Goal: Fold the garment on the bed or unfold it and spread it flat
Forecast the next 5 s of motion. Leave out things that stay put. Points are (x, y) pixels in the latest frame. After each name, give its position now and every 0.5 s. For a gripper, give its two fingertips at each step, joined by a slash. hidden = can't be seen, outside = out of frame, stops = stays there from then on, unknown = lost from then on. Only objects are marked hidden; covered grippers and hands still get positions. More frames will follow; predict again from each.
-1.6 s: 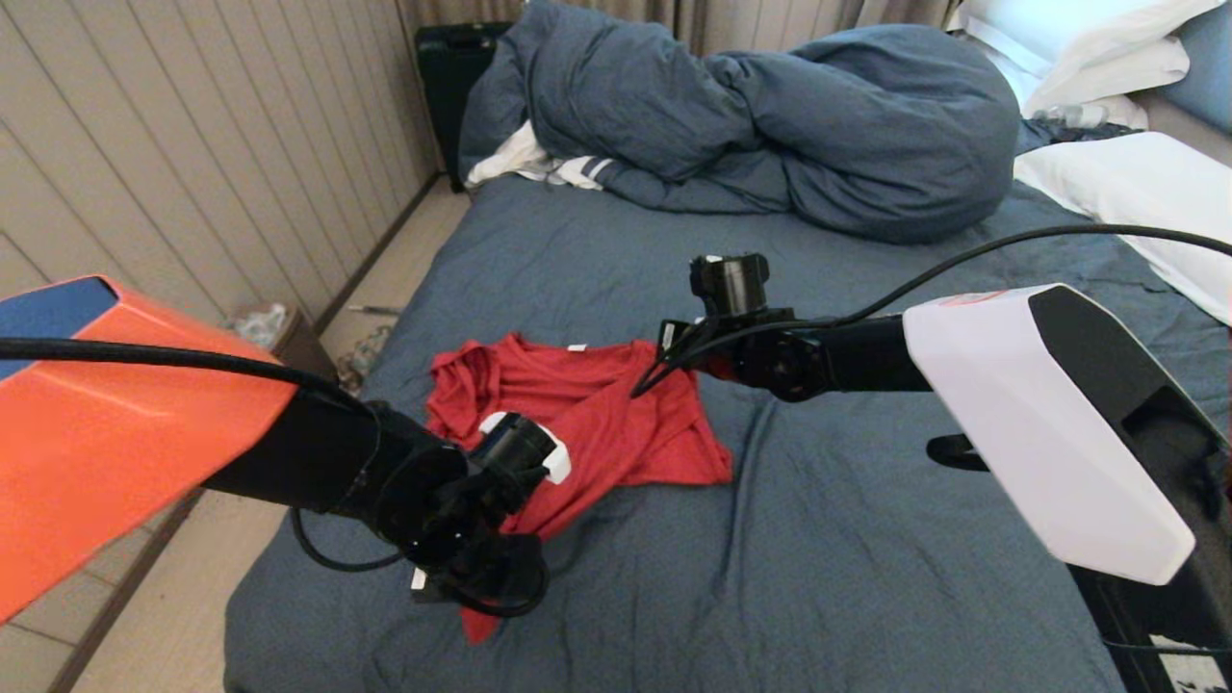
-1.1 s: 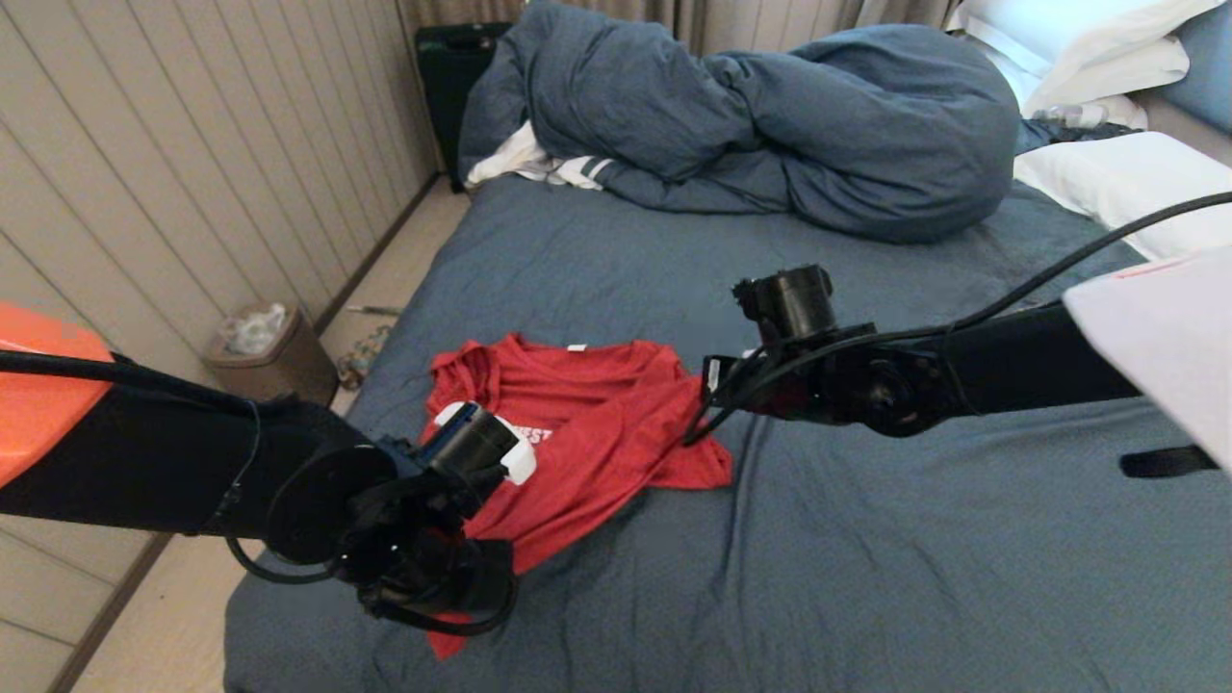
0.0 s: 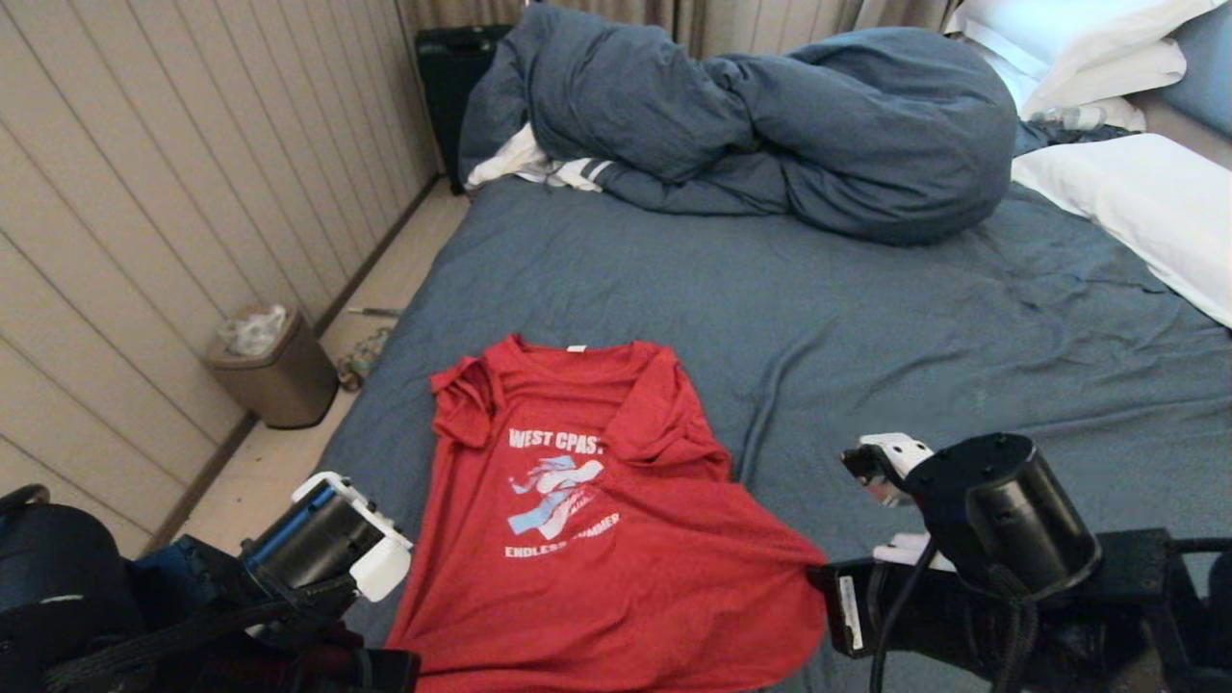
red T-shirt: (587, 545) (591, 551) (596, 556) (595, 545) (585, 501) (578, 465) (580, 460) stops
robot's left gripper: outside outside outside outside (357, 505)/(361, 505) (404, 432)/(407, 431) (443, 407)/(446, 407) (446, 405)/(448, 405) (433, 391)/(435, 390) (438, 410)/(440, 410) (432, 391)/(435, 391)
robot's right gripper: (808, 572)/(812, 571) (847, 659)/(850, 657) outside (856, 668)/(859, 666) (818, 458)/(822, 457) (775, 416)/(778, 416) (745, 392)/(748, 392) (719, 386)/(736, 386) (703, 378)/(758, 381) (697, 370)/(768, 375) (693, 361)/(770, 367)

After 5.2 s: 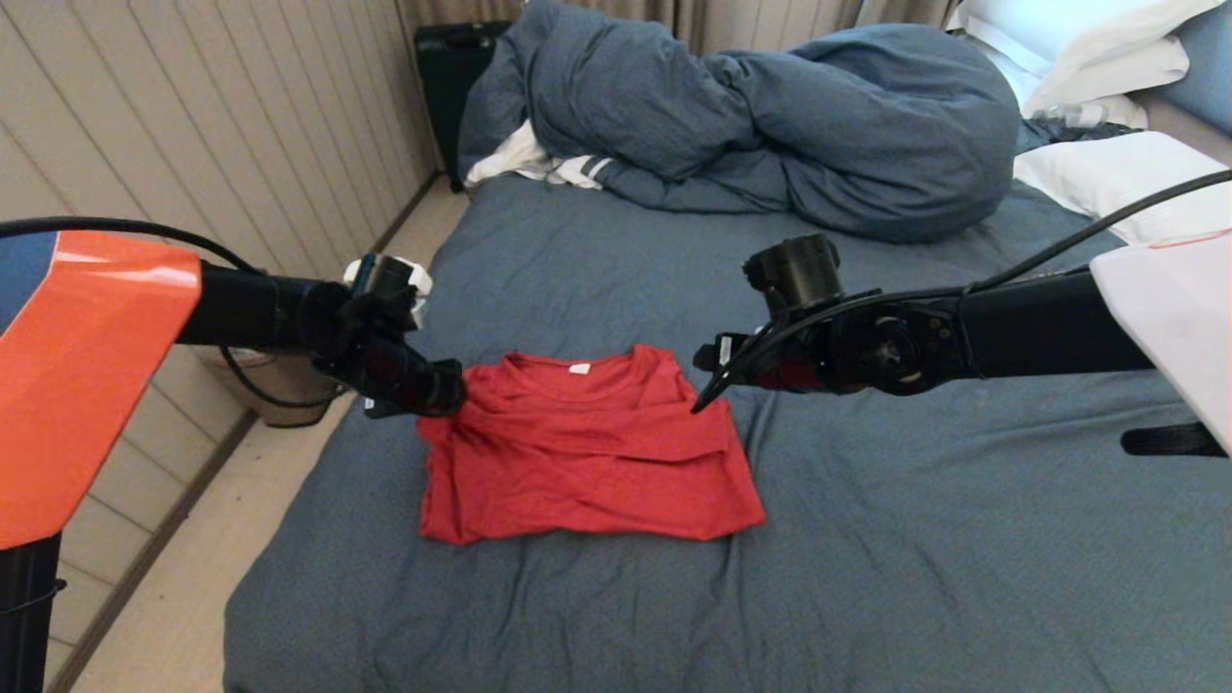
robot's left gripper: (437, 406)/(449, 404) (407, 388)/(458, 377) (397, 409)/(434, 401) (498, 444)/(499, 444) (512, 458)/(513, 458) (512, 475)/(513, 475) (511, 483)/(512, 483) (517, 480)/(518, 480) (500, 445)/(501, 445) (453, 465)/(455, 465) (426, 496)/(471, 483)
robot's right gripper: (693, 361)/(772, 367) (694, 363)/(774, 369) (708, 371)/(752, 374) (706, 414)/(708, 414) (664, 464)/(666, 464) (640, 470)/(642, 469) (628, 446)/(630, 445) (640, 389)/(642, 389) (665, 349)/(667, 349) (733, 430)/(740, 429) (724, 486)/(778, 486)

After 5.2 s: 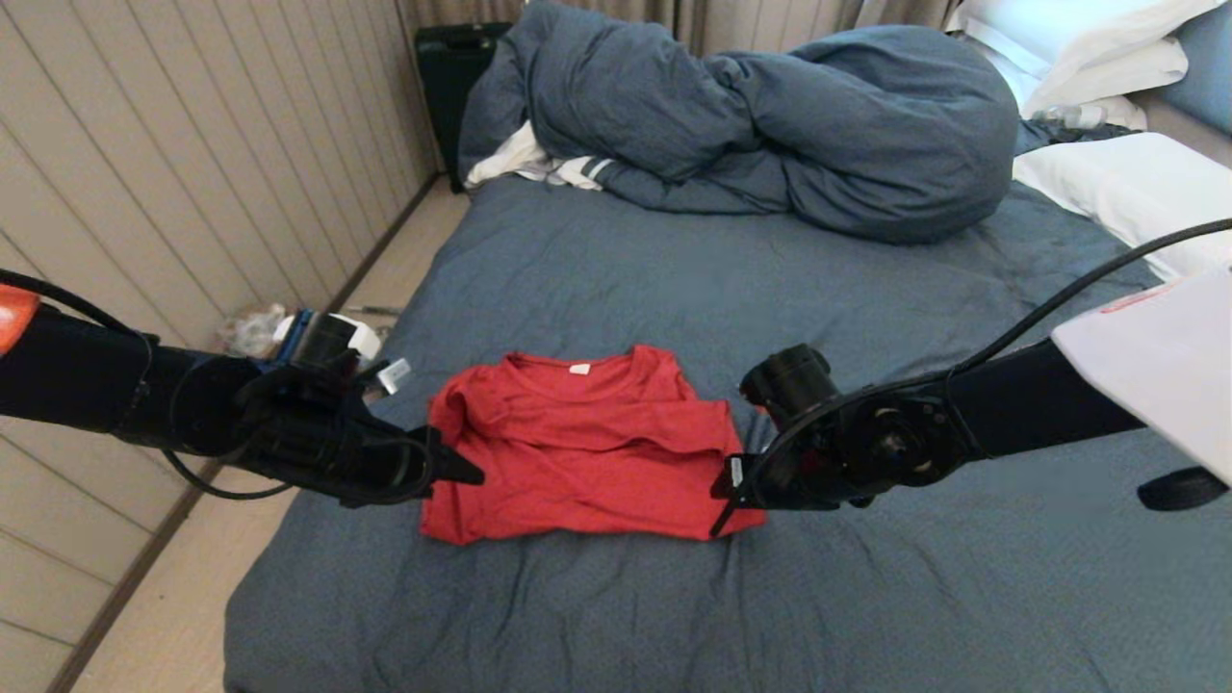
red T-shirt: (585, 452) (585, 452) (585, 452) (585, 452) (585, 452) (585, 452) (585, 452) (585, 454) (592, 466) (598, 490) (607, 525)
robot's left gripper: (426, 492)/(479, 476) (423, 498)/(487, 478) (421, 503)/(490, 480) (423, 516)/(494, 489) (419, 533)/(492, 506) (408, 527)/(484, 506) (418, 523)/(482, 503) (456, 515)/(459, 514) (471, 538)/(474, 538) (461, 571)/(463, 571) (441, 617)/(444, 617)
robot's right gripper: (713, 494)/(776, 493) (702, 498)/(746, 498) (719, 493)/(722, 492) (722, 503)/(725, 502) (725, 491)/(728, 491) (720, 486)/(723, 486) (721, 483)/(724, 483) (726, 486)/(729, 486) (739, 502)/(743, 502) (762, 532)/(765, 532) (783, 570)/(786, 570)

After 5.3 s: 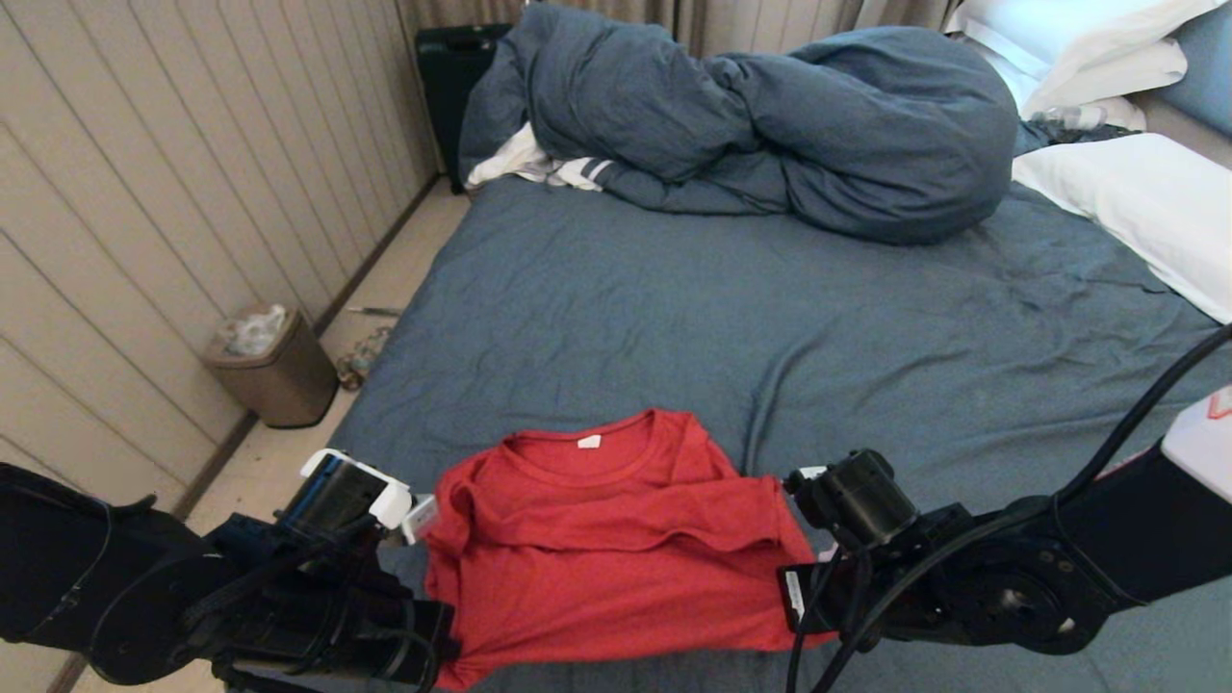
robot's left gripper: (450, 646)/(457, 647) (414, 634)/(471, 640) (455, 591)/(456, 592) (526, 584)/(528, 584) (540, 544)/(542, 544) (544, 478)/(545, 478) (527, 446)/(529, 446) (531, 536)/(532, 536) (573, 572)/(574, 573) (556, 516)/(557, 516) (548, 452)/(549, 452)
robot's right gripper: (792, 593)/(805, 592) (764, 581)/(825, 574) (747, 540)/(750, 539) (693, 558)/(696, 557) (677, 535)/(680, 534) (661, 469)/(664, 468) (662, 433)/(665, 433) (658, 481)/(661, 480) (716, 448)/(719, 448) (728, 406)/(731, 406) (731, 403)/(733, 403)

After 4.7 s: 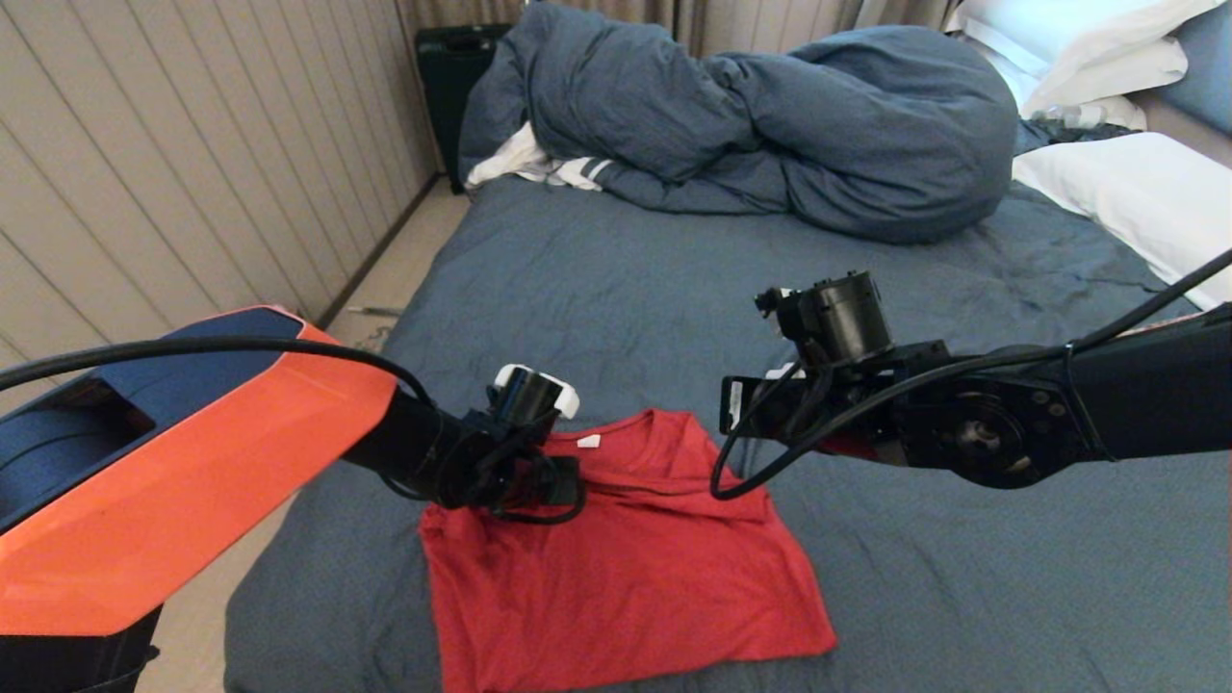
robot's left gripper: (548, 481)/(549, 481) (545, 431)/(546, 431) (529, 411)/(531, 411) (539, 519)/(540, 519) (555, 558)/(557, 558) (557, 563)/(558, 563) (556, 560)/(558, 560) (538, 501)/(540, 501) (446, 455)/(447, 454) (438, 462)/(439, 462) (439, 465)/(440, 465)
robot's right gripper: (729, 404)/(731, 404) (731, 401)/(734, 401) (732, 413)/(735, 413) (710, 507)/(713, 507) (697, 500)/(699, 499) (681, 451)/(683, 450) (694, 400)/(697, 400) (718, 373)/(721, 373) (765, 472)/(781, 472) (746, 529)/(801, 528) (702, 553)/(771, 545)

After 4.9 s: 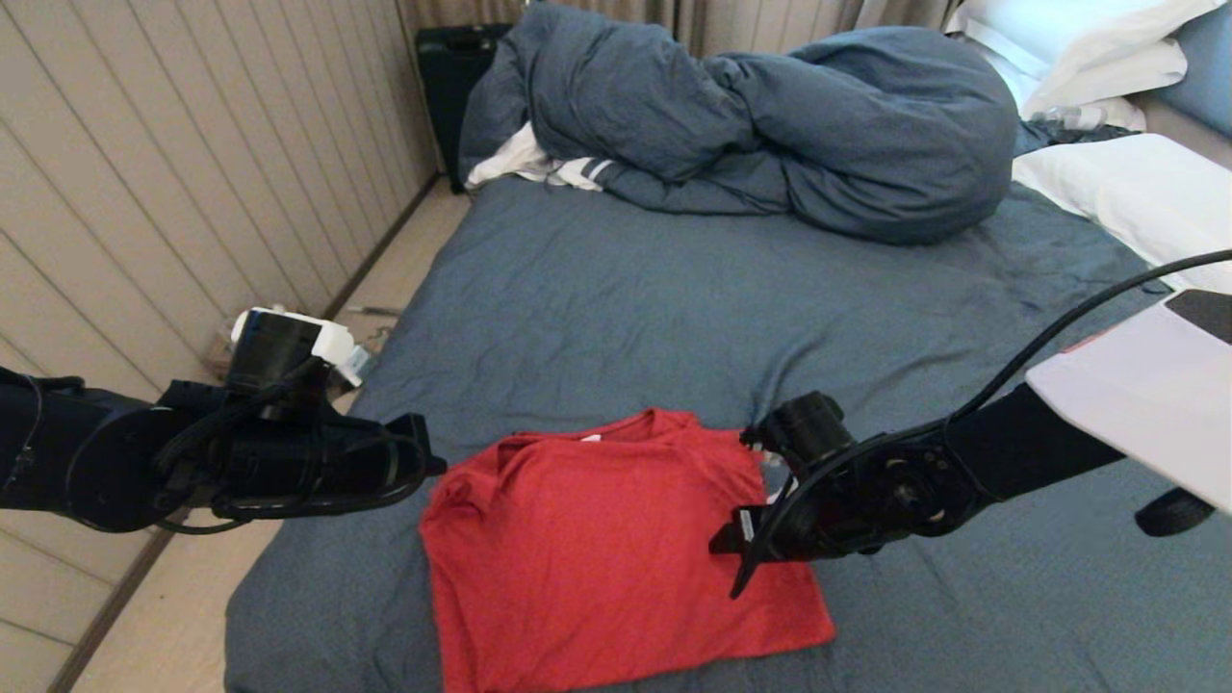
red T-shirt: (620, 554) (620, 554) (620, 550) (620, 546) (628, 544) (638, 543) (643, 543) (642, 543) (641, 542) (649, 540) (689, 533)
robot's right gripper: (711, 551)/(778, 544) (702, 547)/(764, 539) (728, 526)/(735, 525) (755, 511)/(762, 510) (789, 513)/(796, 513) (762, 509)/(807, 506) (752, 499)/(816, 496) (724, 510)/(791, 505) (743, 502)/(758, 501) (775, 484)/(782, 484) (851, 466)/(858, 467)

